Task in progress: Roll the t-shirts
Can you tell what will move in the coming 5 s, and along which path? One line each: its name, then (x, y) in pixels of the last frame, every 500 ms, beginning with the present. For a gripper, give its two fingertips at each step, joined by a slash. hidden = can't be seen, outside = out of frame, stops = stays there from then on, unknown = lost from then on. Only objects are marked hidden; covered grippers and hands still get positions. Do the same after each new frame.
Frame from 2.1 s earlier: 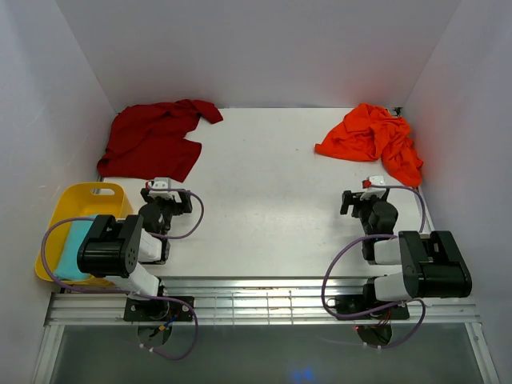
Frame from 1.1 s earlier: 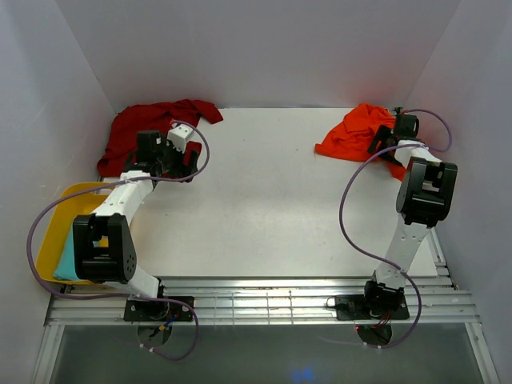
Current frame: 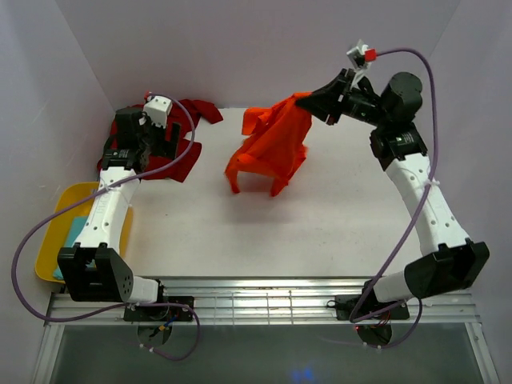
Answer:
orange t-shirt: (273, 143) (267, 213) (289, 224) (280, 214) (262, 196) (204, 168) (220, 179) (237, 190) (237, 190) (250, 188) (266, 184)
robot's left gripper: (148, 136)/(175, 144) (158, 151)/(181, 159) (201, 210)/(215, 225) (204, 230)/(204, 230) (198, 116)/(198, 116) (245, 110)/(245, 110) (284, 186)/(290, 206) (185, 165)/(202, 173) (195, 169)/(212, 176) (181, 159)/(196, 162) (196, 167)/(207, 169)
robot's right gripper: (295, 99)/(295, 99) (306, 161)/(306, 161) (314, 170)/(334, 172) (320, 186)/(342, 188) (316, 185)/(337, 186) (320, 176)/(341, 178) (337, 169)/(357, 175) (297, 199)/(316, 198) (296, 214)/(299, 214) (322, 184)/(322, 184) (327, 185)/(327, 185)

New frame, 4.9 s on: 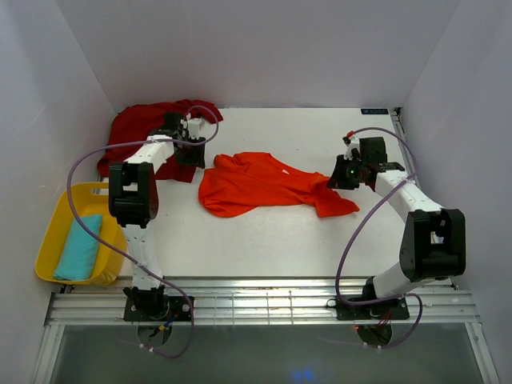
orange t-shirt: (266, 184) (266, 184) (272, 172) (278, 159) (283, 147) (286, 82) (282, 128) (280, 169) (279, 188) stops
robot's left gripper: (195, 165)/(205, 167) (206, 170)/(217, 173) (211, 176)/(211, 176) (170, 104)/(170, 104) (169, 89)/(169, 89) (159, 47)/(159, 47) (177, 145)/(177, 145) (175, 201)/(175, 201) (177, 215)/(177, 215) (179, 204)/(179, 204) (182, 198)/(182, 198)
robot's right gripper: (328, 185)/(328, 185) (326, 185)/(326, 185) (327, 183)/(327, 183) (382, 125)/(382, 125) (396, 91)/(396, 91) (409, 13)/(409, 13) (373, 153)/(373, 153) (362, 208)/(362, 208) (359, 215)/(359, 215) (356, 216)/(356, 216) (358, 208)/(358, 208)

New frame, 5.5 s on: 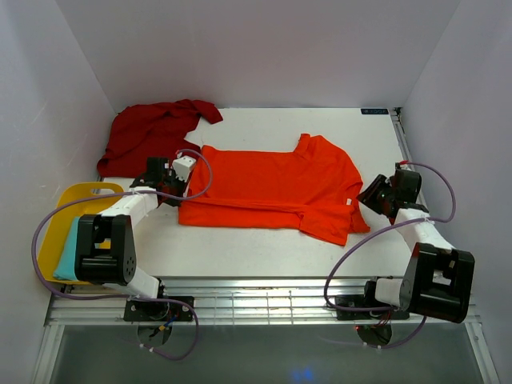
robot's left gripper: (182, 199)/(182, 199) (182, 199)/(182, 199) (182, 199)/(182, 199) (182, 199)/(182, 199) (183, 194)/(183, 194) (183, 196)/(183, 196) (183, 196)/(183, 196) (173, 184)/(184, 190) (186, 220)/(193, 231) (188, 221)/(188, 221) (187, 221)/(187, 221)
robot's right gripper: (358, 197)/(364, 201) (349, 207)/(355, 211) (347, 215)/(350, 217) (347, 217)/(347, 217) (348, 202)/(348, 202) (345, 193)/(345, 193) (345, 192)/(345, 192) (350, 185)/(363, 193) (357, 211)/(369, 221) (366, 223)/(366, 223) (367, 218)/(375, 225)

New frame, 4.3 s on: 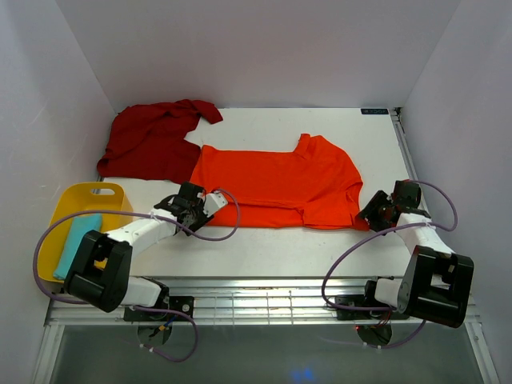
orange t-shirt: (276, 186) (277, 188) (277, 189) (277, 191) (281, 198) stops
robot's left gripper: (185, 217)/(192, 226) (186, 220)/(186, 220) (189, 225)/(189, 225) (187, 227)/(187, 227) (192, 236)/(192, 236) (186, 205)/(196, 215) (184, 169)/(195, 172) (189, 168)/(198, 171) (197, 167)/(205, 170) (202, 171)/(202, 171) (201, 171)/(201, 171)
robot's right gripper: (358, 217)/(369, 225) (371, 221)/(371, 221) (365, 219)/(376, 228) (367, 225)/(367, 225) (378, 225)/(378, 225) (378, 207)/(389, 219) (354, 149)/(367, 156) (333, 147)/(346, 149) (328, 159)/(338, 160) (335, 162)/(335, 162) (338, 148)/(338, 148)

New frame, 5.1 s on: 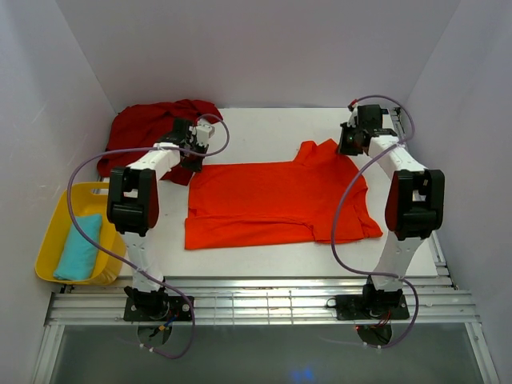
orange t-shirt: (283, 200) (282, 209) (282, 216) stops
robot's left gripper: (201, 170)/(201, 170) (197, 179)/(197, 179) (195, 205)/(195, 205) (190, 189)/(199, 196) (191, 201)/(199, 206) (193, 201)/(198, 205) (196, 203)/(202, 207) (196, 194)/(203, 198) (199, 204)/(201, 205) (195, 204)/(202, 208) (198, 212)/(198, 212)
robot's right gripper: (338, 153)/(338, 153) (341, 188)/(341, 188) (345, 207)/(345, 207) (341, 187)/(352, 190) (335, 174)/(345, 176) (332, 176)/(335, 177) (332, 179)/(332, 179) (332, 176)/(332, 176) stops

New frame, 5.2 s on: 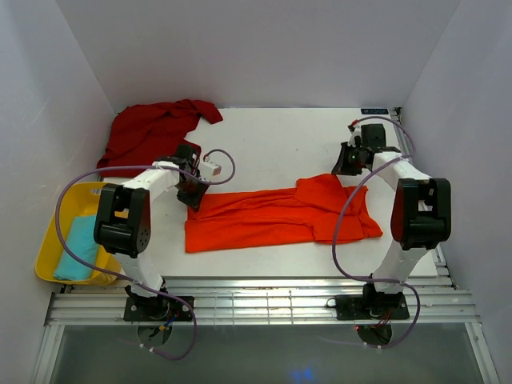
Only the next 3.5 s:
orange t-shirt: (282, 217) (280, 217) (281, 215) (284, 208) (281, 203) (281, 212) stops
robot's left gripper: (198, 210)/(198, 210) (197, 189)/(197, 189) (195, 194)/(195, 194) (199, 166)/(199, 166) (193, 164)/(193, 164) (196, 188)/(196, 188) (195, 194)/(195, 194) (193, 194)/(193, 194)
robot's right gripper: (333, 172)/(333, 172) (338, 177)/(338, 177) (348, 191)/(348, 191) (350, 134)/(350, 134) (349, 138)/(349, 138) (353, 181)/(353, 181) (359, 194)/(359, 194) (359, 204)/(359, 204)

